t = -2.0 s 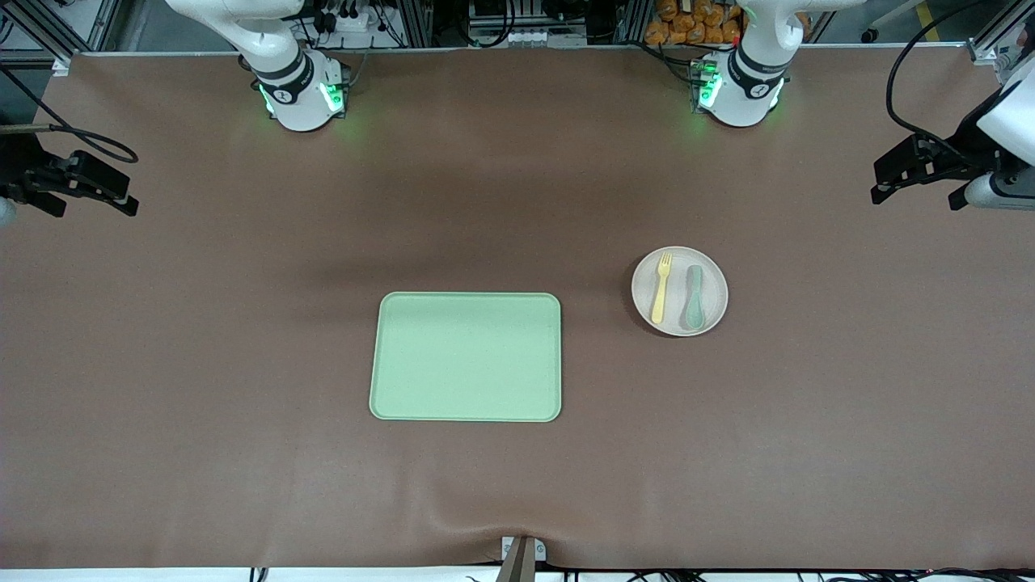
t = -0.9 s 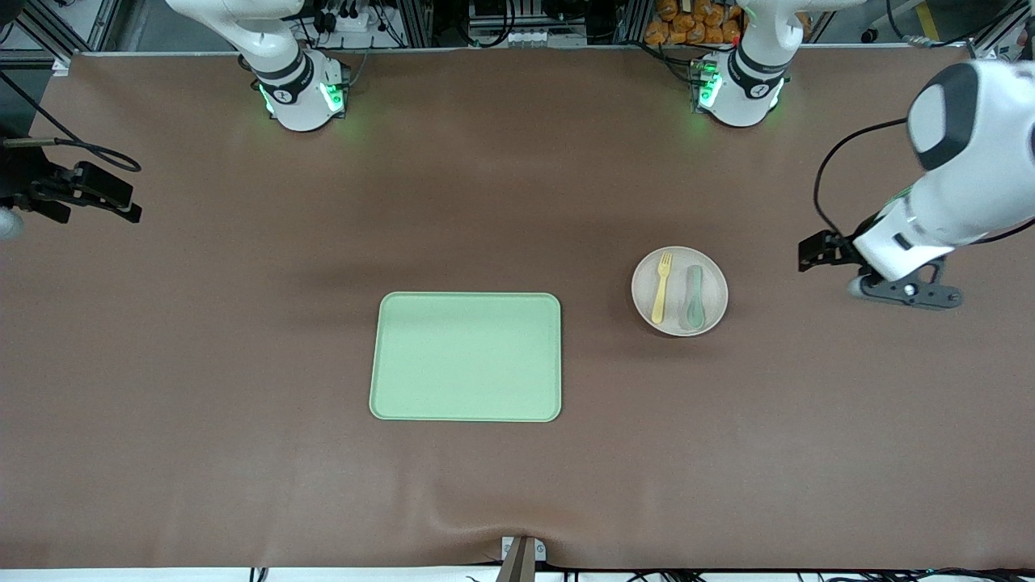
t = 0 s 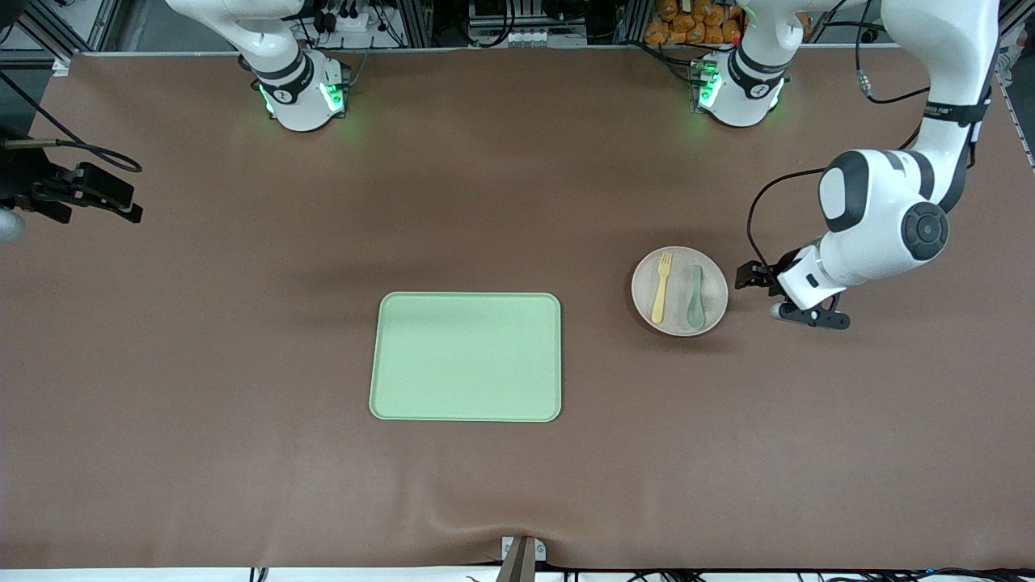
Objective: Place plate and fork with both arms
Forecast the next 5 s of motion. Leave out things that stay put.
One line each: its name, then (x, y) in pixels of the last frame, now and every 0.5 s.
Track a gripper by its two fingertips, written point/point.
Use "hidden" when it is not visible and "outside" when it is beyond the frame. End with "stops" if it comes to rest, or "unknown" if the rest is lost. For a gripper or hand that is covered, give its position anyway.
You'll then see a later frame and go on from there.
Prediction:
round beige plate: (679, 291) (679, 291) (679, 291) (678, 292) (672, 294) (649, 299) (600, 316) (560, 332) (529, 344) (499, 356) (495, 357)
yellow fork: (661, 288) (661, 288) (661, 288) (660, 288) (655, 290) (634, 296) (584, 314) (544, 331) (514, 343) (484, 356) (480, 357)
grey-green spoon: (695, 297) (695, 297) (695, 297) (694, 299) (688, 300) (666, 307) (620, 321) (580, 334) (549, 344) (518, 355) (513, 356)
robot's left gripper: (738, 285)/(770, 291) (729, 288)/(751, 293) (718, 294)/(738, 299) (716, 299)/(729, 302) (714, 301)/(715, 302) (692, 310)/(694, 311) (651, 320)/(653, 320) (580, 338)/(582, 338) (546, 345)/(548, 345) (538, 349)/(540, 349) (526, 354)/(549, 353)
robot's right gripper: (73, 217)/(138, 217) (73, 217)/(138, 217) (76, 219)/(141, 219) (77, 221)/(142, 220) (77, 221)/(142, 221) (78, 221)/(142, 221) (78, 221)/(142, 221) (80, 224)/(144, 224) (92, 244)/(153, 245) (128, 270)/(187, 268) (192, 298)/(250, 295)

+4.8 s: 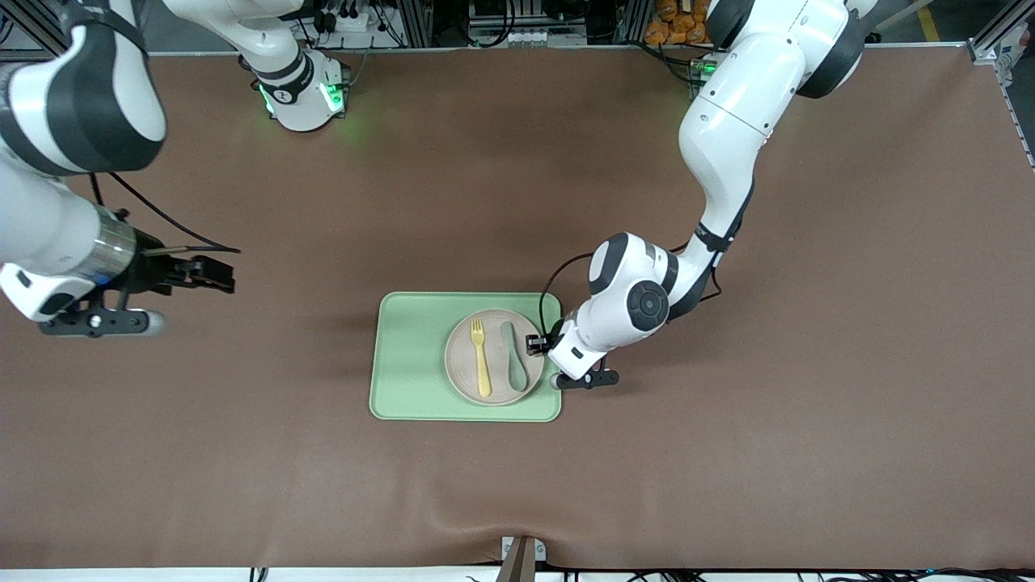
robot's left gripper: (529, 350)/(544, 349) (532, 364)/(575, 364) (633, 337)/(686, 336) (796, 292)/(852, 285) (870, 236)/(932, 227) (898, 209)/(965, 202) (921, 204)/(988, 196) (915, 204)/(983, 197) (910, 203)/(978, 197) (907, 204)/(978, 200) (905, 220)/(976, 215)
robot's right gripper: (172, 289)/(230, 287) (241, 322)/(299, 315) (341, 343)/(394, 338) (396, 366)/(446, 360) (439, 368)/(480, 362) (456, 367)/(491, 361) (459, 364)/(488, 361) (458, 360)/(485, 357) (469, 353)/(492, 350) (469, 352)/(490, 350) (475, 354)/(482, 353)

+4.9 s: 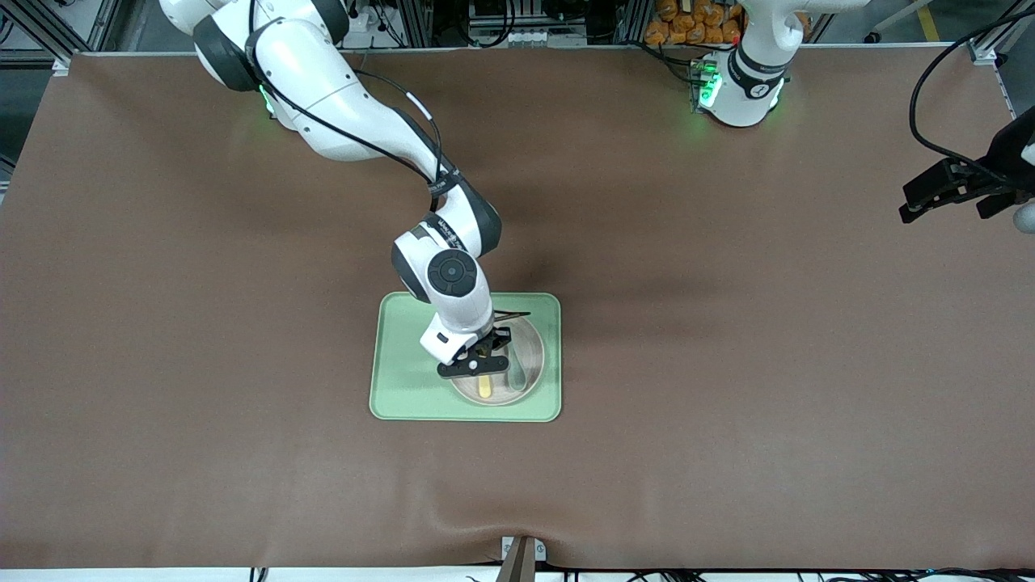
yellow fork: (480, 357) (449, 365) (422, 371) (419, 366) stops
robot's left gripper: (905, 218)/(976, 212) (906, 217)/(979, 213) (924, 202)/(999, 196) (916, 206)/(991, 202) (907, 211)/(982, 207) (899, 210)/(974, 208) (865, 206)/(938, 208) (862, 205)/(934, 207) (809, 201)/(880, 210) (785, 222)/(853, 230) (867, 203)/(938, 203)
robot's right gripper: (476, 354)/(483, 353) (455, 363)/(462, 362) (416, 363)/(423, 363) (413, 354)/(419, 354) (395, 355)/(423, 356) (337, 361)/(384, 368) (236, 331)/(290, 339) (132, 290)/(190, 295) (112, 251)/(173, 250) (74, 225)/(139, 224) (66, 208)/(130, 209)

